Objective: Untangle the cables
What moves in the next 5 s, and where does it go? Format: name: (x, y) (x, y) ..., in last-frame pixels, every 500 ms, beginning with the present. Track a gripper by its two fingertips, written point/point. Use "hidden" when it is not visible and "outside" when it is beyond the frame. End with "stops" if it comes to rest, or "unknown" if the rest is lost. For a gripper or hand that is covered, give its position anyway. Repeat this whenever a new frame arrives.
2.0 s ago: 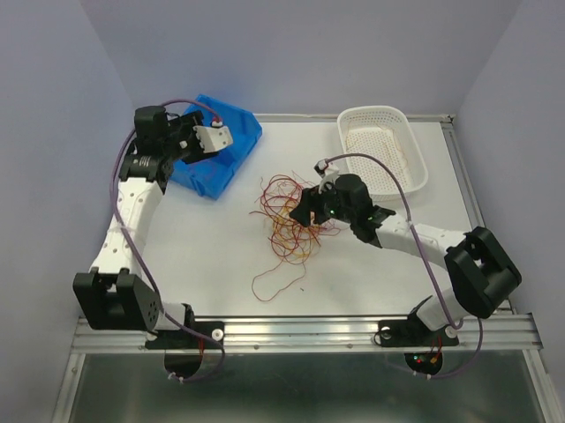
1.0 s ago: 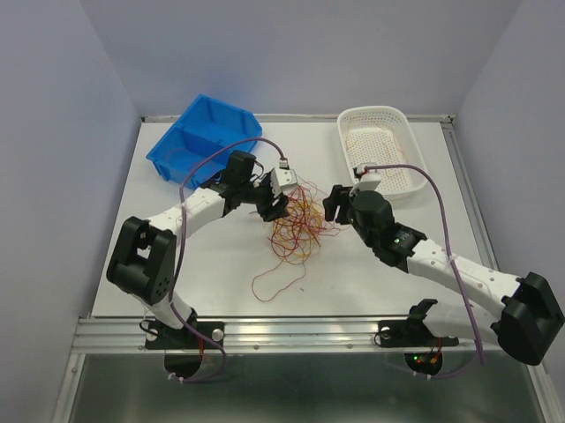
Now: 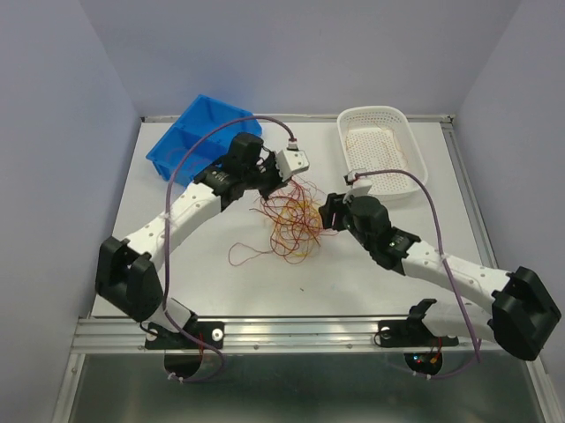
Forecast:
tangle of red and yellow cables: (291, 220) (293, 201) (289, 208) (288, 210) (288, 210) (288, 210) (287, 205) (287, 210) stops
thin red cable: (267, 229) (273, 132) (257, 106) (252, 94) (252, 95) (255, 93) (237, 89) (267, 104) (282, 117) (286, 116) (288, 113)
thin red cable: (302, 211) (304, 194) (302, 201) (302, 203) (302, 203) (302, 203) (302, 200) (303, 203) stops
robot's left gripper: (288, 185)/(288, 185) (263, 52)/(263, 52) (238, 11)/(238, 11) outside outside outside (172, 16)/(172, 16) (248, 85)/(248, 85) (293, 174)/(294, 177) (290, 160)/(293, 178) (302, 166)/(304, 182)
robot's right gripper: (319, 207)/(335, 204) (297, 206)/(318, 193) (262, 179)/(280, 161) (255, 185)/(268, 159) (252, 198)/(261, 173) (245, 186)/(245, 186) (245, 125)/(245, 125) (243, 57)/(243, 57) (251, 66)/(251, 66) stops

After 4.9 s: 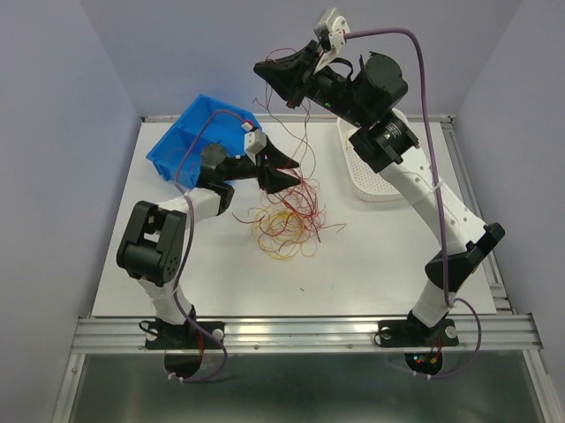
thin red cable: (288, 113) (288, 113) (295, 114) (286, 81) (270, 86) (264, 100) (265, 108) (266, 116) stops
robot's left gripper: (299, 164)/(301, 180) (307, 179)/(308, 182) (301, 160)/(301, 160) (246, 31)/(246, 31) (227, 31)/(227, 31) (226, 54)/(226, 54) (237, 89)/(237, 89) (235, 96)/(248, 104) (219, 92)/(232, 104) (242, 87)/(249, 106) (264, 99)/(264, 99)
robot's right gripper: (255, 64)/(255, 64) (255, 62)/(255, 62) (271, 66)/(271, 66) (302, 79)/(302, 79) (261, 79)/(261, 79) (250, 86)/(250, 86) (251, 79)/(251, 79) stops

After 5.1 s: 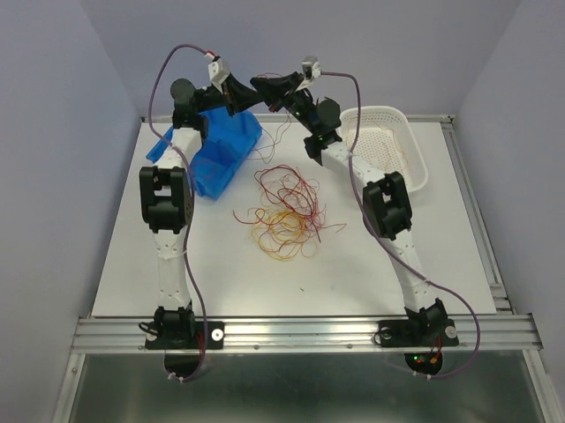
blue plastic bin: (206, 145) (206, 145) (206, 145) (206, 145) (206, 145) (204, 149) (199, 155) (196, 157) stops
thin red cable: (269, 117) (240, 96) (224, 89) (226, 106) (233, 117) (238, 130) (234, 143) (230, 147) stops
robot's left gripper: (263, 96)/(263, 96) (226, 58)/(226, 58) (207, 60)/(207, 60) (204, 92)/(204, 92) (223, 115)/(223, 115) (221, 126)/(221, 126) (219, 150)/(219, 150) (201, 117)/(214, 126) (189, 109)/(209, 124) (235, 124)/(251, 149) (246, 151)/(258, 171)
robot's right gripper: (251, 80)/(251, 80) (246, 95)/(259, 82) (256, 103)/(271, 90) (278, 118)/(295, 107) (299, 144)/(316, 133) (304, 161)/(320, 152) (298, 173)/(313, 165) (297, 175)/(312, 167) (290, 177)/(304, 170) (291, 174)/(306, 166) (298, 176)/(315, 166)

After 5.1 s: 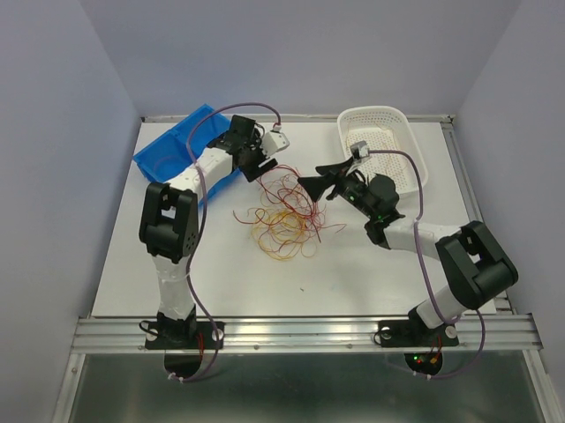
thin red cable: (304, 204) (304, 204) (304, 204) (304, 204) (304, 204) (304, 194) (306, 169) (307, 183) (309, 204) stops
robot's left gripper: (247, 155)/(258, 173) (240, 146)/(240, 146) (223, 146)/(223, 146) (220, 132)/(233, 143) (213, 112)/(230, 127) (219, 141)/(236, 155) (230, 150)/(247, 167) (237, 155)/(253, 182) (278, 174)/(283, 201) (289, 183)/(292, 216) (294, 176)/(301, 203)
robot's right gripper: (299, 176)/(316, 167) (299, 179)/(316, 169) (299, 180)/(316, 171) (300, 188)/(315, 184) (293, 171)/(305, 169) (295, 169)/(295, 169) (302, 127)/(302, 127) (313, 150)/(313, 150) (312, 162)/(312, 162) stops

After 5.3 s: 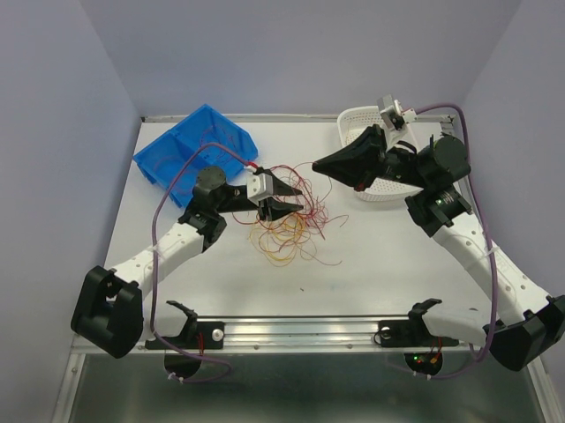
thin red cable: (311, 204) (311, 206) (310, 203) (307, 201) (282, 196) (277, 220) (269, 221) (234, 210) (189, 173) (161, 142) (161, 131)
robot's left gripper: (302, 192)/(304, 206) (300, 194)/(301, 223) (300, 206)/(298, 233) (298, 204)/(298, 204) (281, 191)/(281, 191) (283, 187)/(284, 203) (284, 198)/(284, 199) (246, 174)/(246, 174) (184, 130)/(184, 130) (160, 86)/(160, 86) (156, 65)/(156, 65)
robot's right gripper: (312, 163)/(312, 163) (313, 165)/(313, 165) (313, 167)/(313, 167) (310, 168)/(310, 168) (281, 175)/(281, 175) (268, 186)/(268, 186) (264, 185)/(264, 185) (273, 204)/(275, 176) (284, 201)/(290, 174) (300, 205)/(309, 176) (301, 205)/(312, 177)

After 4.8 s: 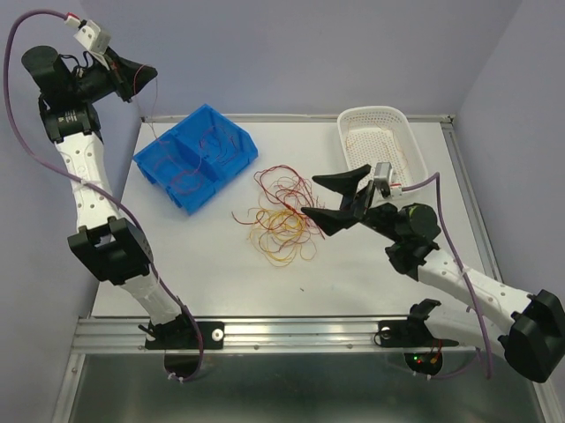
thin red cable: (162, 132) (159, 129) (159, 148) (179, 183) (182, 187) (182, 190) (180, 192) stops
robot's left gripper: (156, 70)/(156, 70) (154, 64)/(154, 64) (154, 102)/(154, 102) (171, 144)/(171, 144) (169, 160)/(169, 160) (168, 156)/(177, 163) (135, 124)/(157, 139) (138, 190)/(160, 203) (146, 190)/(161, 200) (156, 192)/(158, 192) (153, 181)/(153, 181)
robot's right gripper: (301, 205)/(312, 177) (301, 205)/(312, 178) (301, 207)/(312, 180) (302, 208)/(313, 181) (302, 209)/(313, 183) (299, 209)/(311, 185) (285, 211)/(298, 193) (285, 210)/(299, 192) (301, 210)/(316, 191) stops

